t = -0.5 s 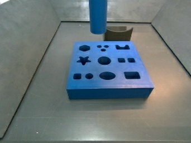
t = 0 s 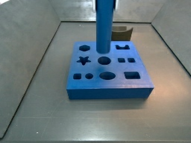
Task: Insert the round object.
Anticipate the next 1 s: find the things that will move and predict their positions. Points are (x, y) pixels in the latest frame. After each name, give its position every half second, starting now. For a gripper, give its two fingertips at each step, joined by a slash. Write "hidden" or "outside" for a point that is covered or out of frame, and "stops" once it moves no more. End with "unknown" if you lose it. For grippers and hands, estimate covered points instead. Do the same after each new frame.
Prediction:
blue cylindrical peg: (104, 24) (105, 35) (106, 48)
robot gripper: (95, 11)/(115, 11) (96, 25)/(115, 25) (98, 38)/(116, 38)

